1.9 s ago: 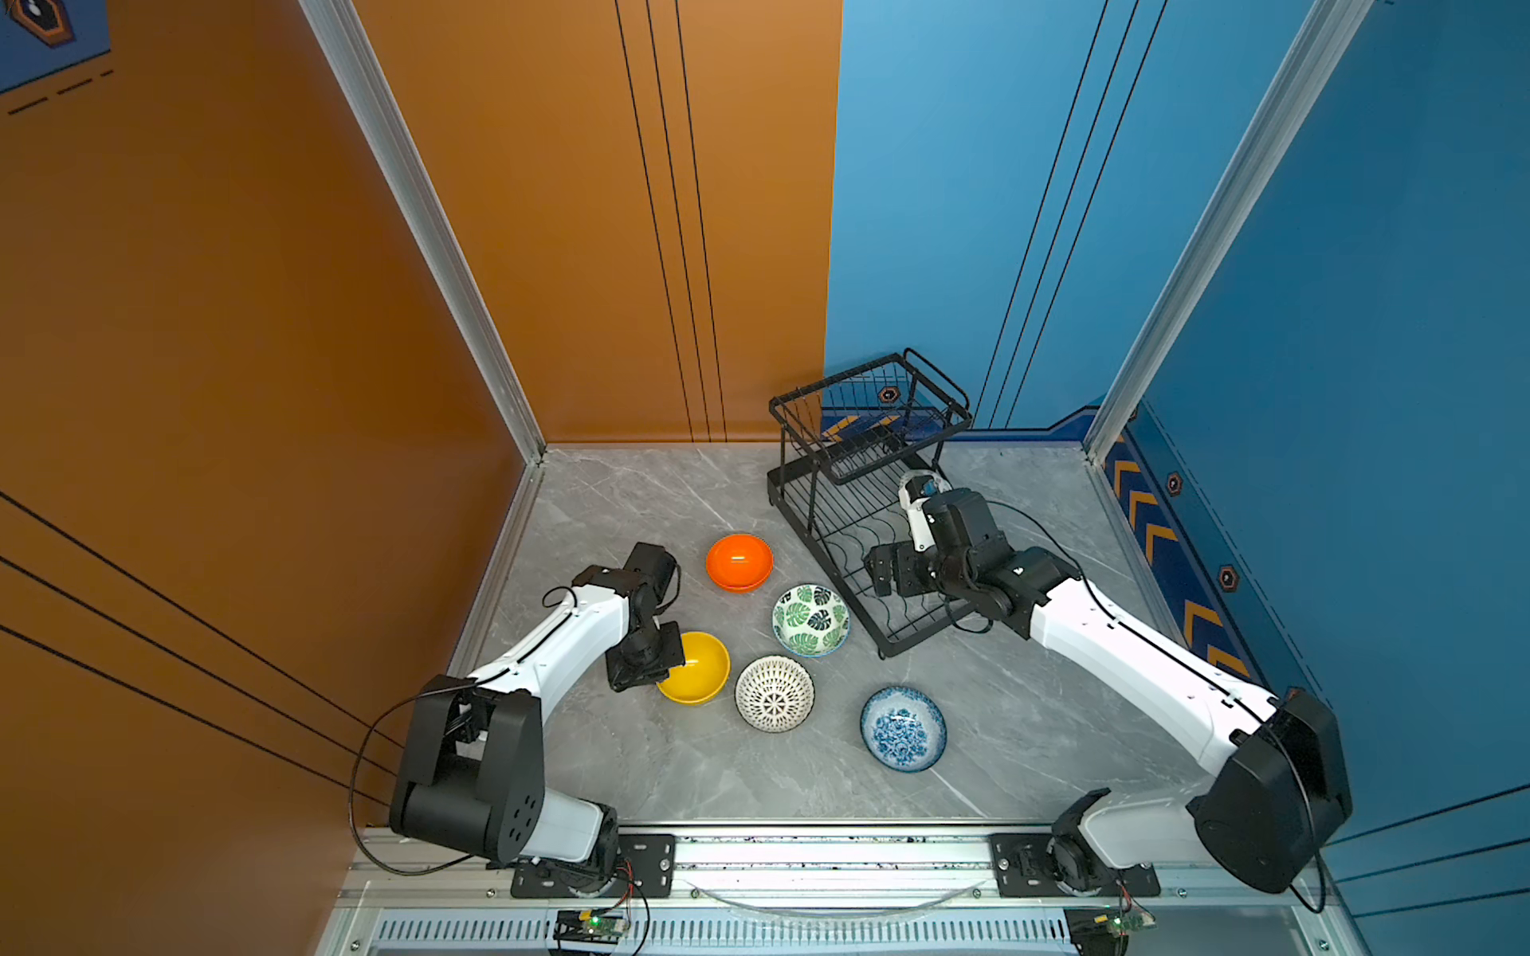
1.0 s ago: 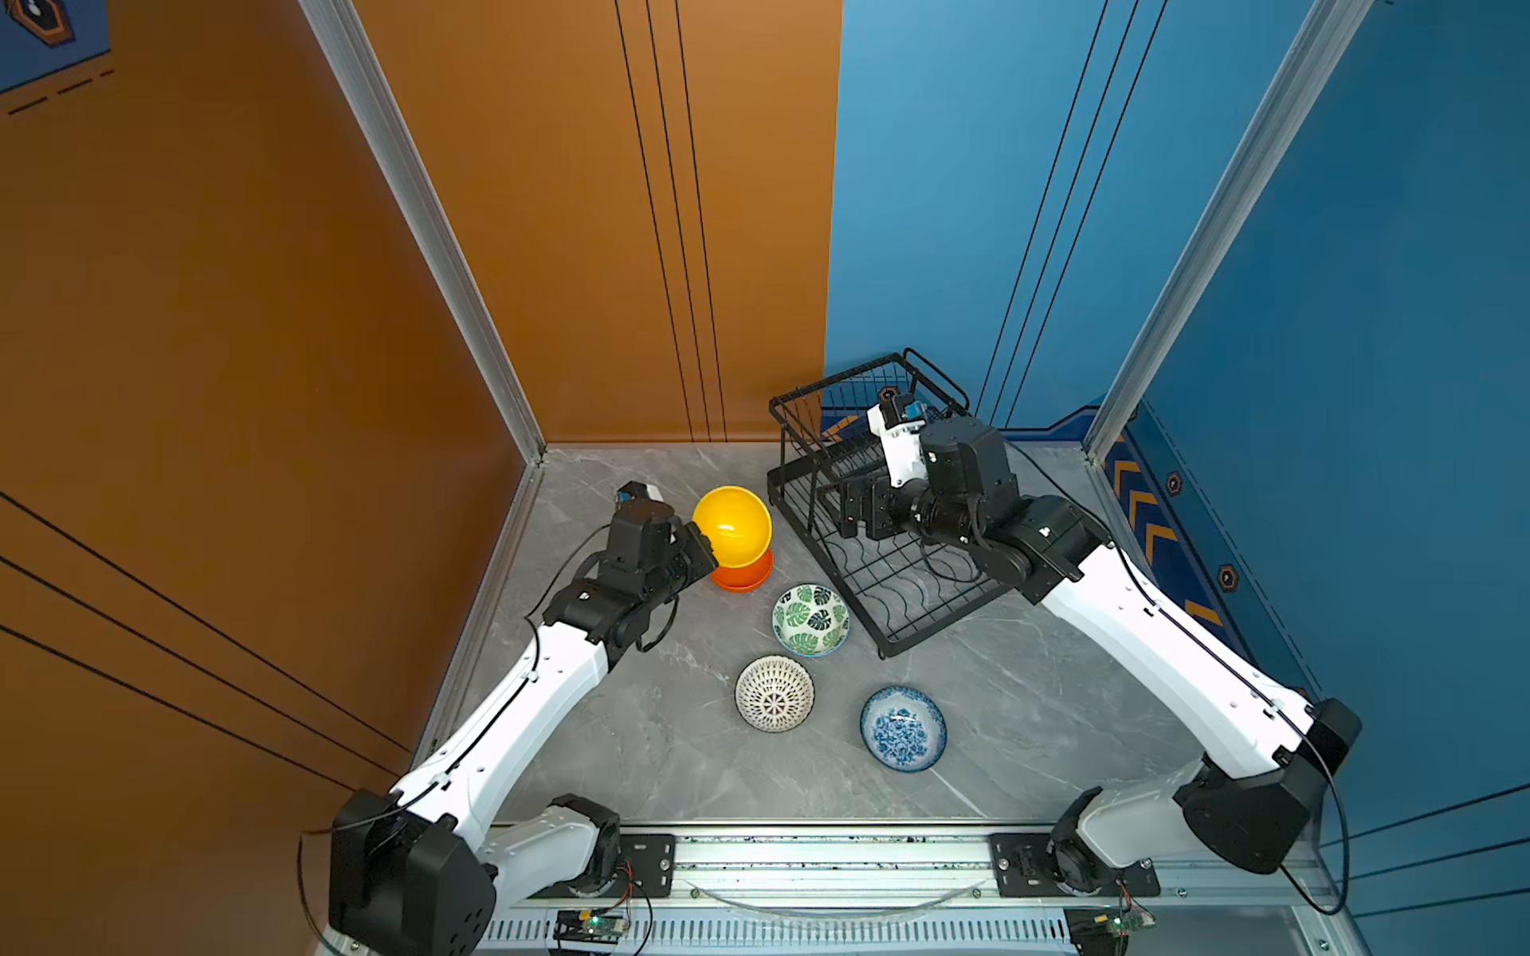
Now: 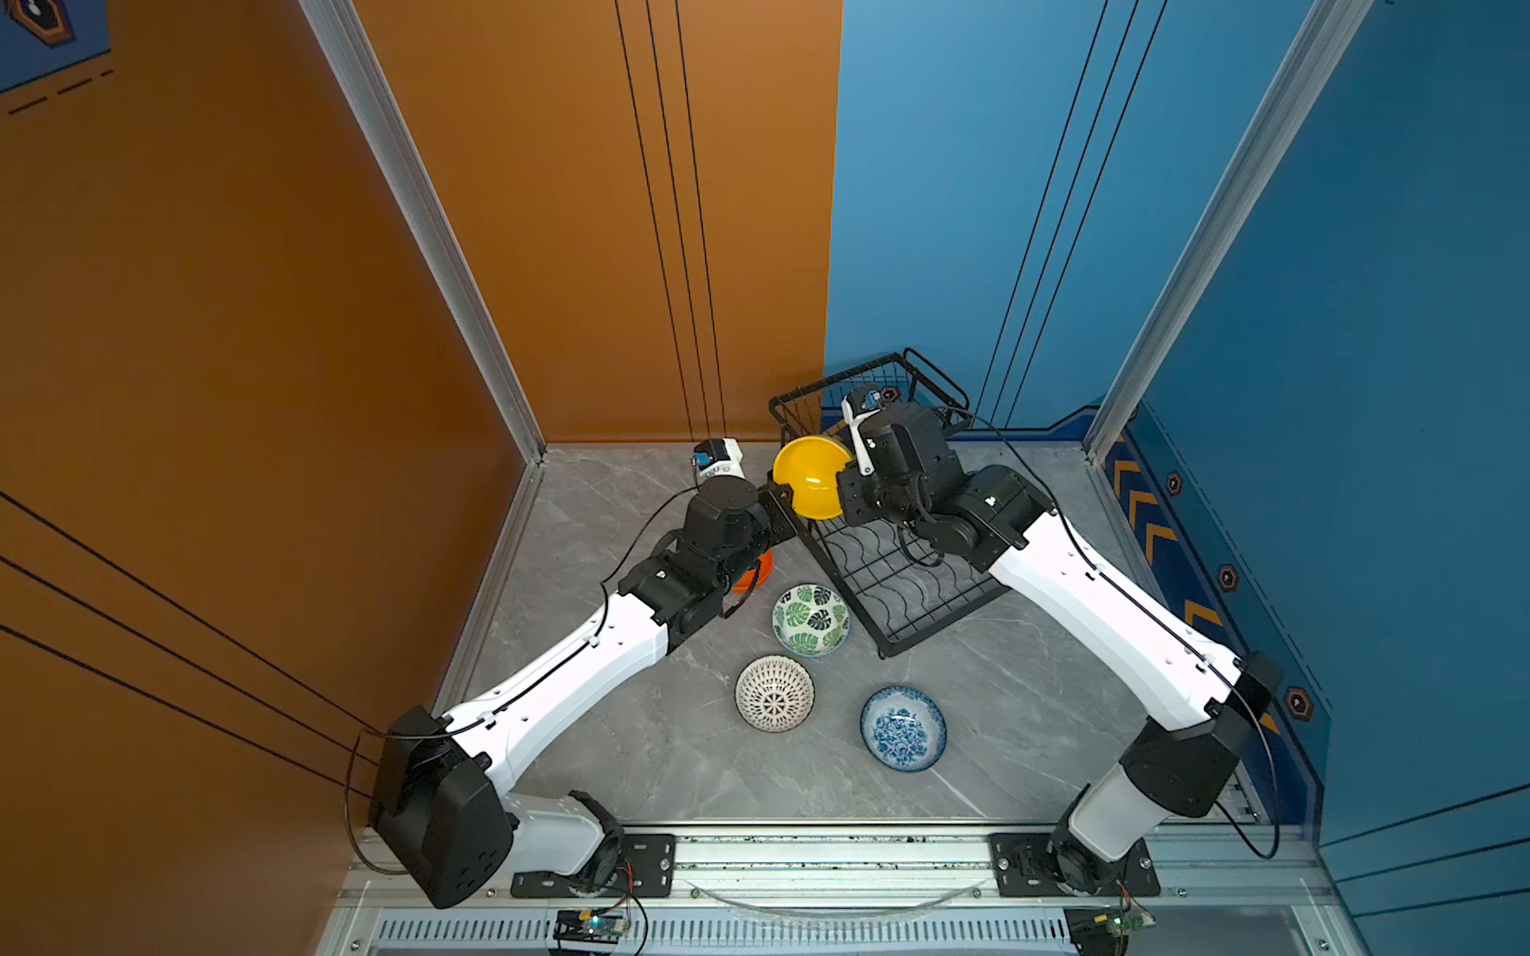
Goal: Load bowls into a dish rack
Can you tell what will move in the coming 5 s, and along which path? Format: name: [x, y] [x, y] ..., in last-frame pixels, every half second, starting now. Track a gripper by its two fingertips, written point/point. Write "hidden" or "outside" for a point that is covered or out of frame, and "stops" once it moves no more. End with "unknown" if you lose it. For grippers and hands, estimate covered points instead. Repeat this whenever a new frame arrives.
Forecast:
yellow bowl: [813, 478] [865, 502] [925, 528] [935, 531] [925, 519] [918, 511] [913, 509] stops
robot's left gripper: [788, 491]/[791, 489] [805, 514]/[837, 501] [748, 525]/[797, 500] [738, 524]/[784, 496] [742, 515]/[786, 487] [743, 509]/[789, 481] [747, 507]/[793, 480] [744, 503]/[789, 475] [737, 499]/[780, 471] stops
robot's right gripper: [847, 474]/[859, 470] [899, 496]/[902, 496] [969, 528]/[972, 528] [970, 537]/[972, 537] [953, 527]/[955, 527] [945, 518]/[947, 518] [941, 518]/[942, 518] [930, 516]/[932, 516] [926, 509]/[928, 509] stops

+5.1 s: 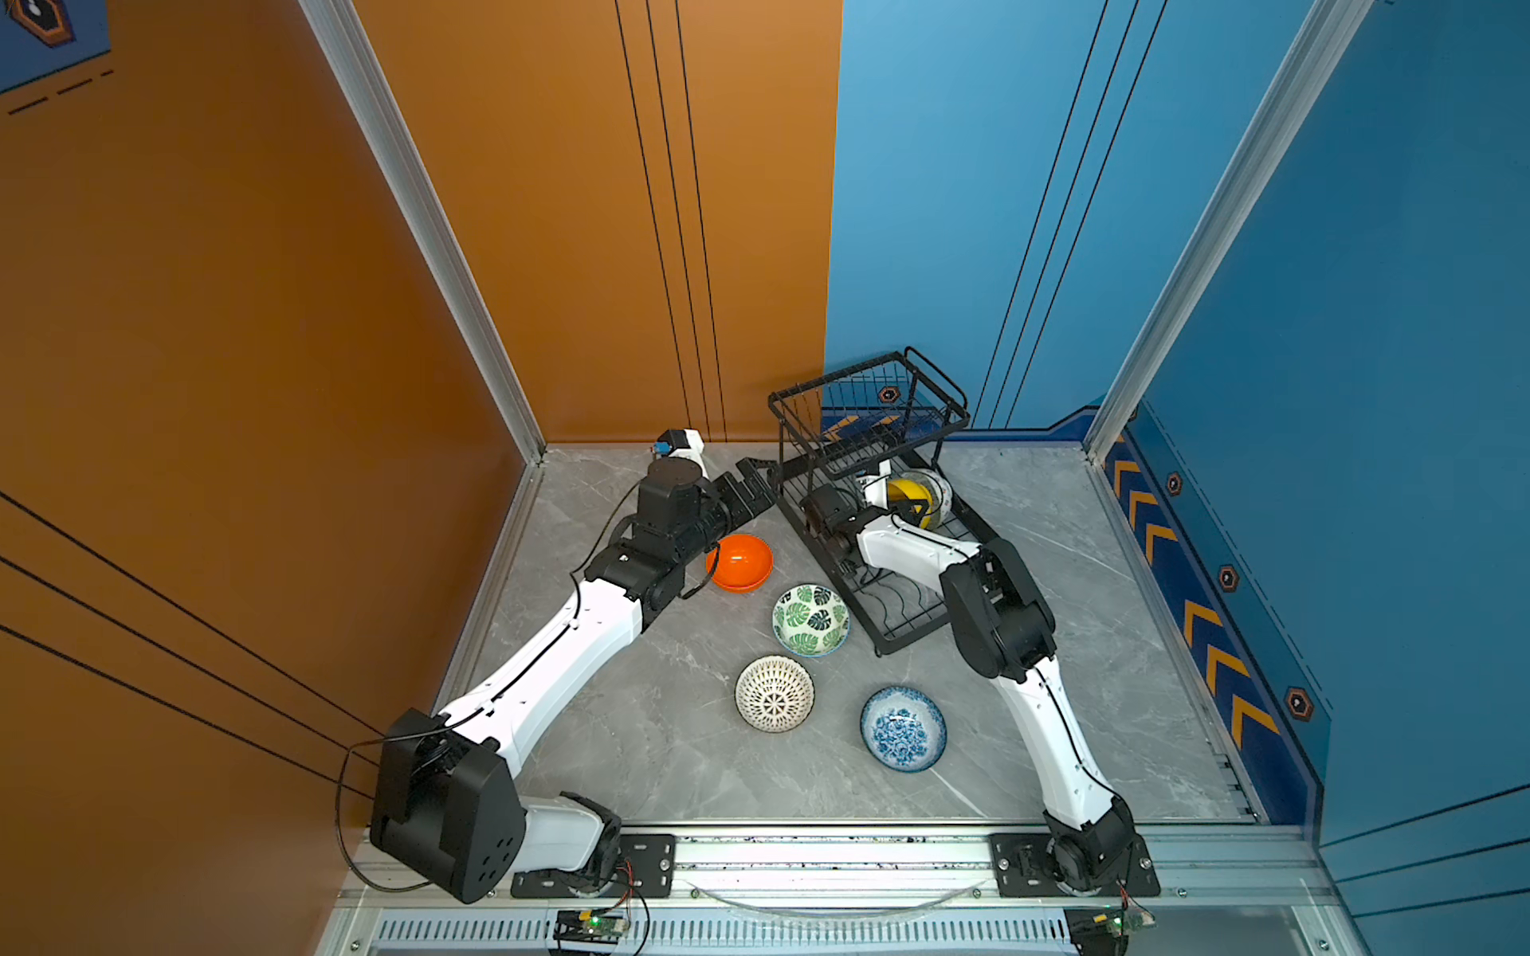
robot's left gripper: [735, 494]/[777, 466] [735, 494]/[777, 466] [736, 494]/[778, 466] [739, 497]/[781, 470] [745, 499]/[789, 473] [749, 500]/[793, 475] [752, 501]/[797, 477] [752, 503]/[798, 480] [754, 505]/[800, 481] [751, 505]/[798, 482] [700, 539]/[748, 512]
robot's right gripper: [924, 504]/[926, 504] [921, 502]/[923, 502] [915, 507]/[917, 506] [916, 514]/[920, 513] [916, 522]/[922, 521] [914, 533]/[926, 530] [913, 531]/[930, 527] [911, 534]/[934, 530] [911, 535]/[938, 531] [912, 530]/[961, 524] [942, 542]/[1007, 544]

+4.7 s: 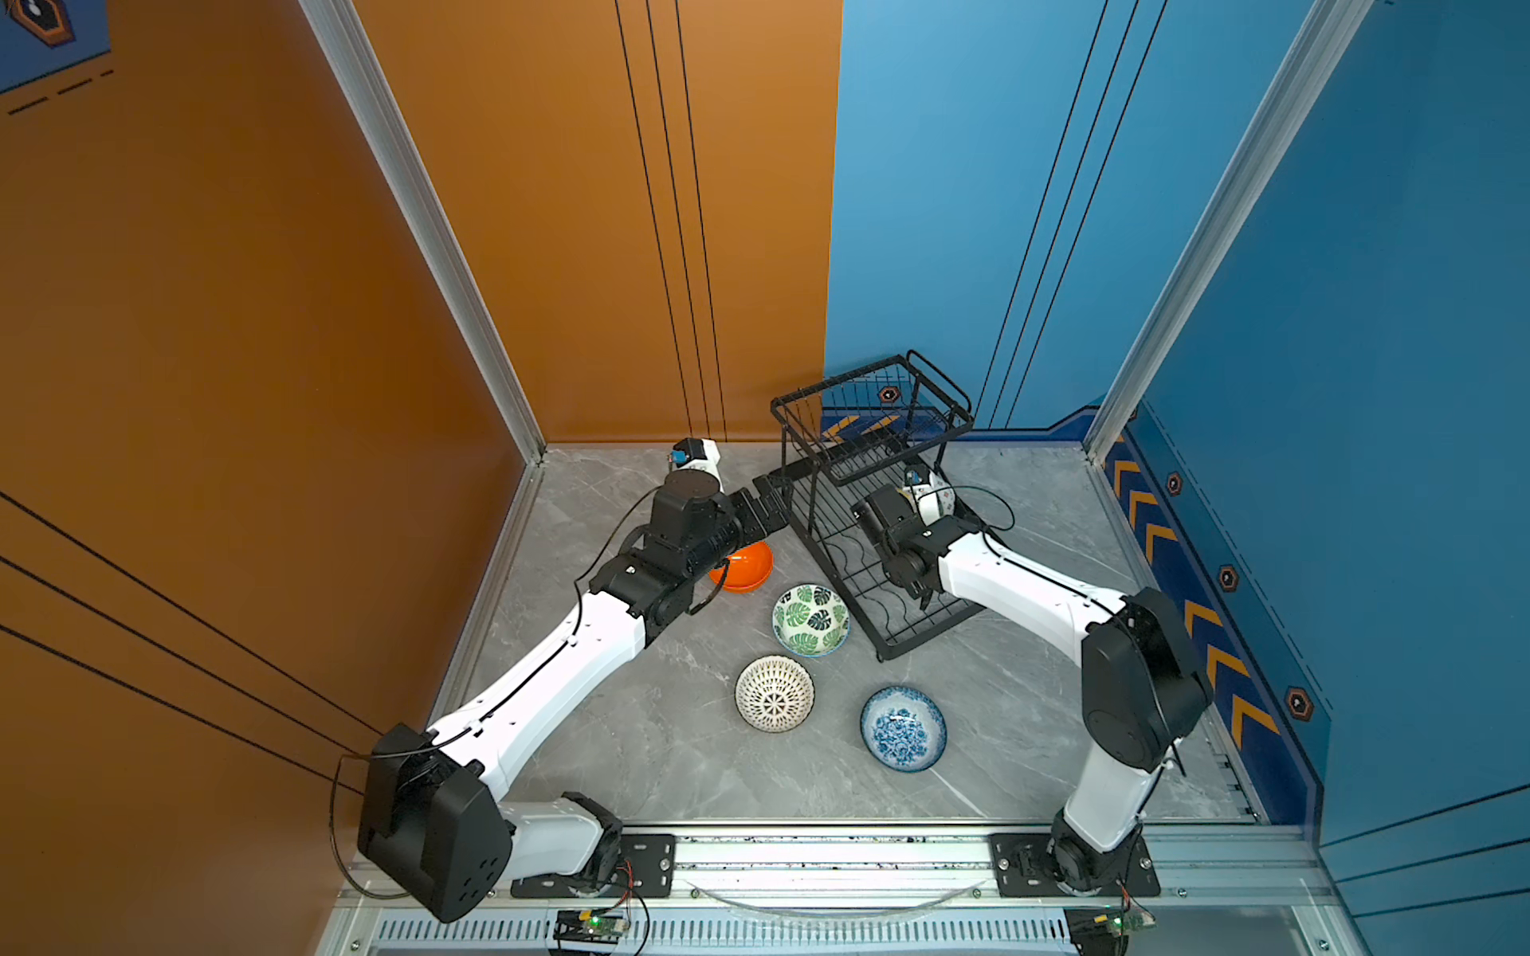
orange bowl: [739, 564] [739, 564] [739, 564] [739, 566] [735, 556] [778, 532] [829, 529] [857, 529] [876, 540] stops
robot's left gripper: [743, 507]/[791, 484] [688, 575]/[734, 545] [702, 592]/[737, 571] [707, 588]/[720, 582] [709, 583]/[712, 582] [745, 539]/[747, 537] [809, 542]/[812, 540] [837, 544]/[839, 543] [840, 551]/[859, 541] [812, 551]/[853, 524] [755, 538]/[791, 506]
robot's right gripper: [916, 535]/[975, 530] [949, 545]/[1017, 550] [880, 535]/[941, 529] [867, 539]/[926, 532] [855, 540]/[912, 536] [850, 530]/[897, 535] [870, 544]/[903, 550] [886, 546]/[903, 550] [906, 556]/[910, 558] [926, 559]/[928, 559] [939, 566]/[942, 567]

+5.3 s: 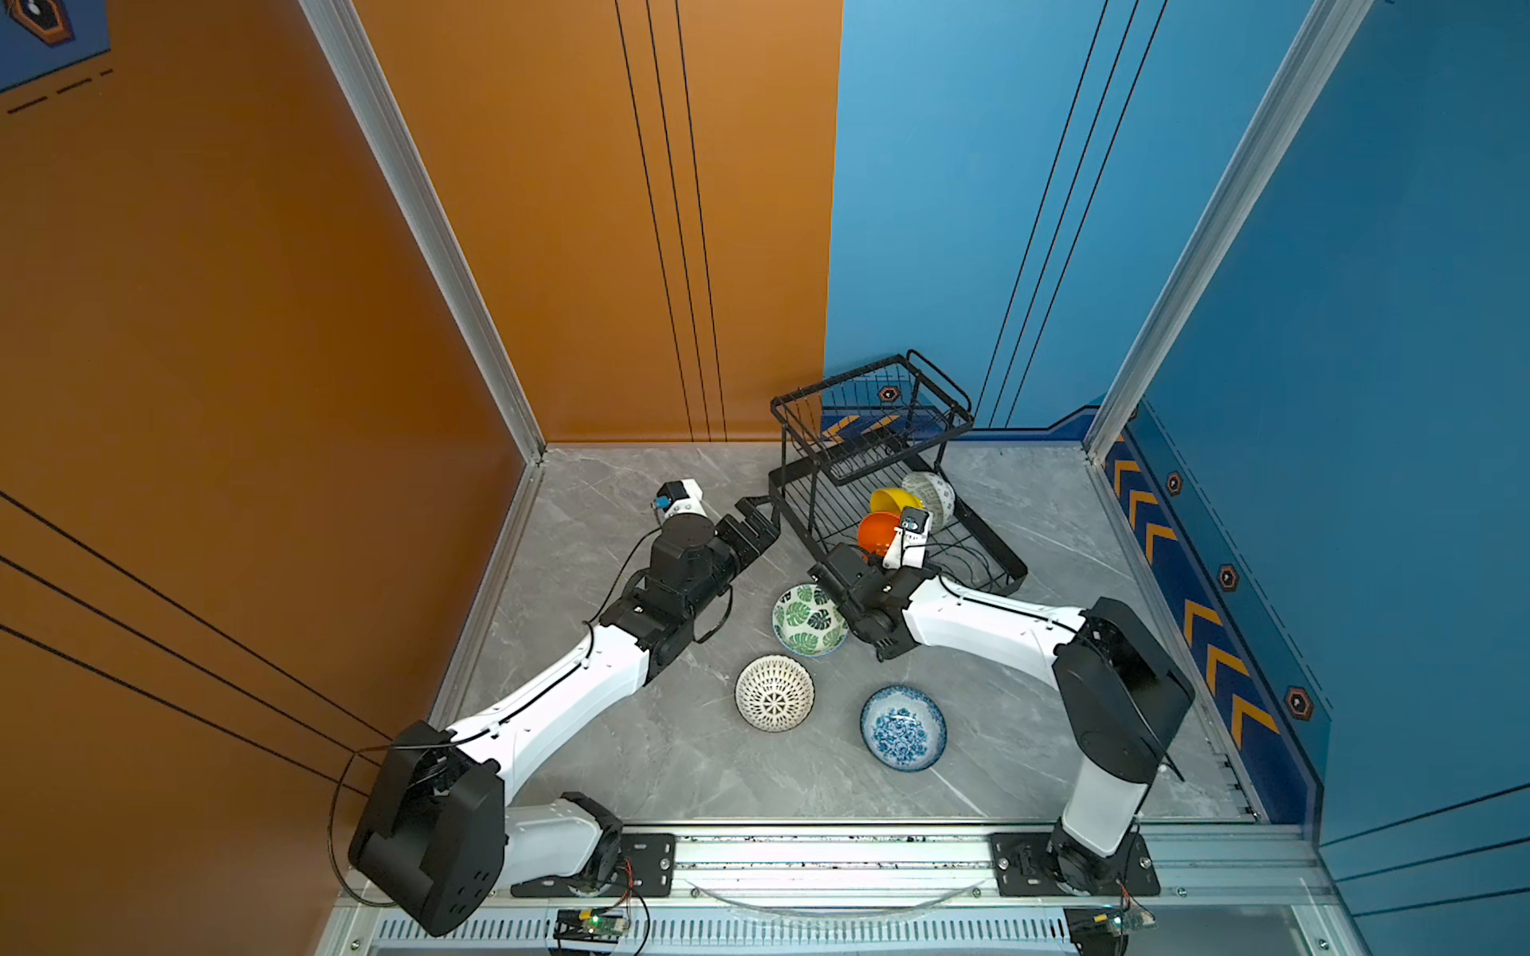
robot's right gripper: [923, 554]/[926, 555] [913, 560]/[915, 561] [910, 556]/[912, 557] [903, 544]/[905, 544] [903, 540]/[905, 541] [902, 538]/[904, 539] [898, 538]/[900, 539] [895, 539]/[897, 540] [886, 542]/[888, 543] stops

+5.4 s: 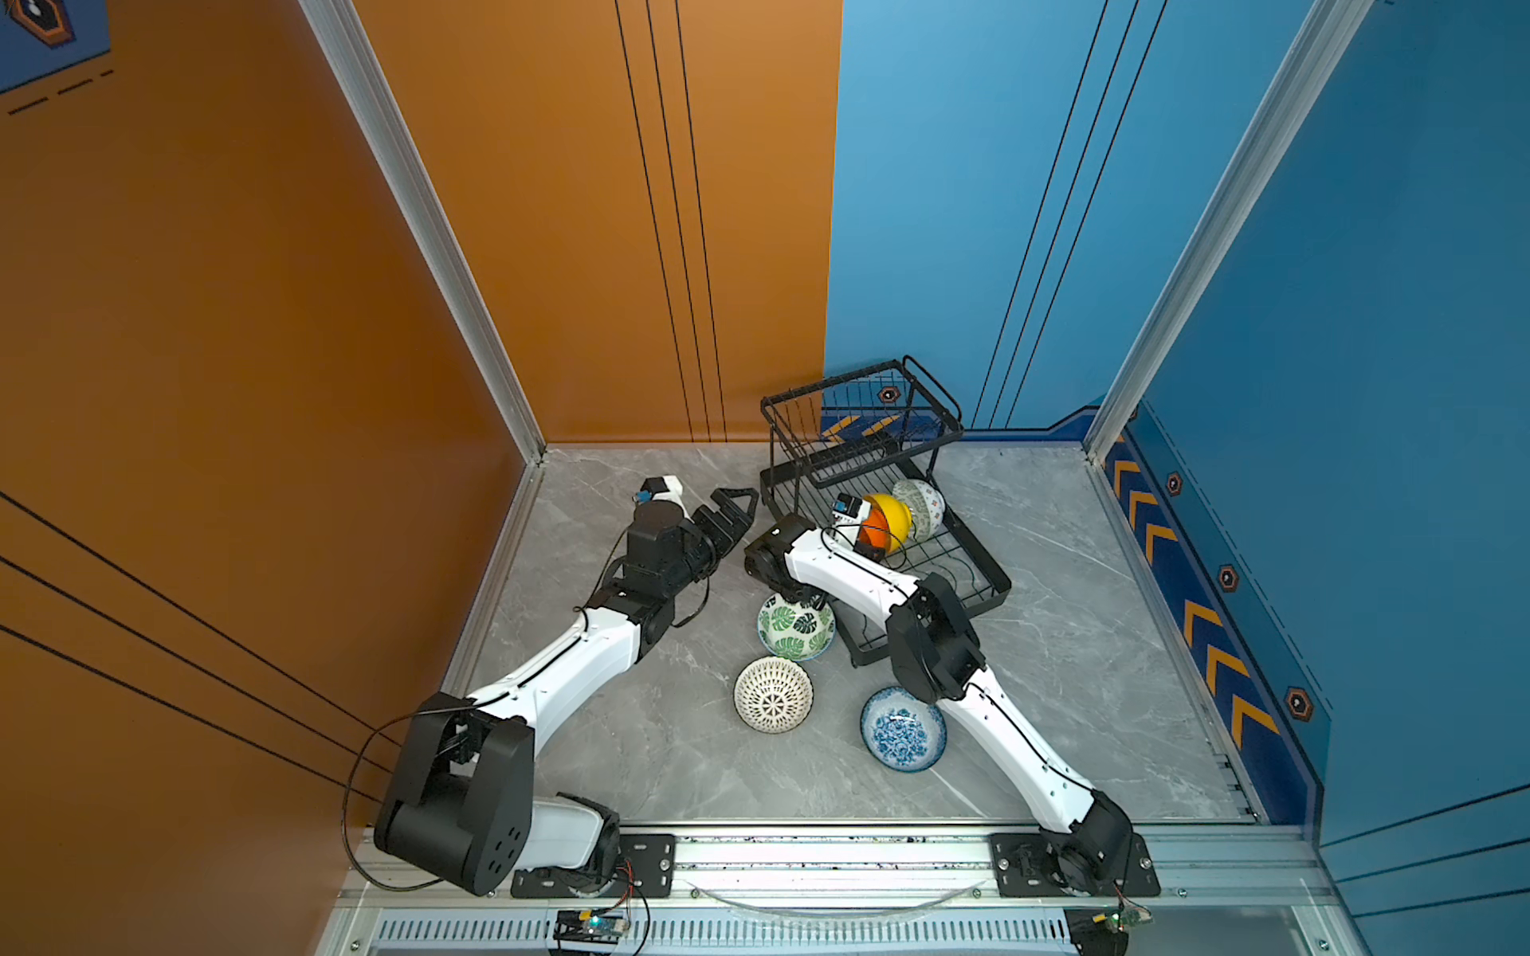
robot's left gripper: [729, 529]/[755, 493] [729, 530]/[755, 494] [727, 533]/[752, 496] [728, 535]/[754, 497] [736, 537]/[763, 501] [744, 537]/[772, 501] [738, 542]/[770, 507] [719, 573]/[757, 540] [743, 577]/[785, 549] stops
robot's right gripper: [877, 553]/[882, 555] [869, 558]/[873, 561] [858, 568]/[863, 571] [854, 574]/[867, 582] [854, 585]/[873, 594] [859, 590]/[881, 600] [862, 582]/[906, 598] [915, 589]/[977, 610] [958, 606]/[1014, 639] [920, 618]/[969, 652] [921, 597]/[965, 634]

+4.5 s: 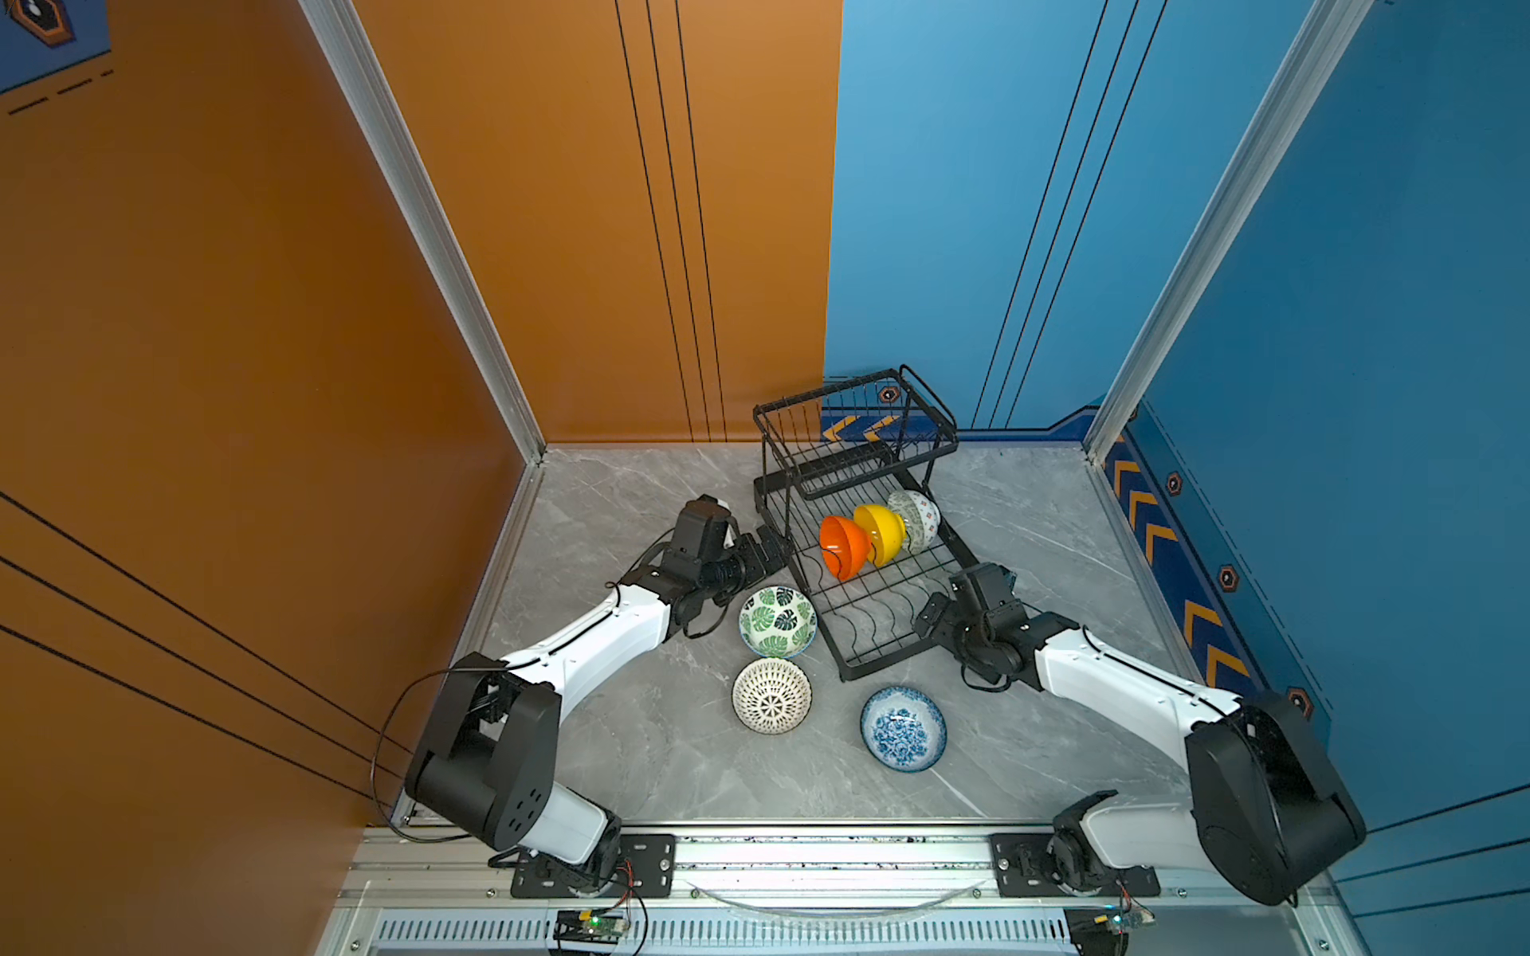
green leaf-patterned bowl: [777, 621] [777, 621] [777, 621] [777, 621] [777, 621] [774, 621] [757, 599] [793, 563] [842, 551] [870, 551] [882, 557]
robot's left gripper: [750, 574]/[792, 546] [752, 576]/[793, 549] [744, 589]/[785, 561] [728, 604]/[772, 577] [724, 633]/[757, 617] [743, 629]/[748, 627] [732, 617]/[735, 616] [762, 566]/[765, 564] [819, 558]/[822, 556] [846, 558]/[849, 557] [855, 561]/[858, 560]
robot's right gripper: [920, 618]/[969, 652] [921, 597]/[965, 634] [921, 584]/[964, 622] [926, 574]/[972, 608] [945, 575]/[996, 605] [942, 570]/[1001, 587] [894, 561]/[953, 569] [862, 531]/[913, 534] [871, 533]/[907, 535] [901, 549]/[914, 550] [918, 553]/[921, 554]

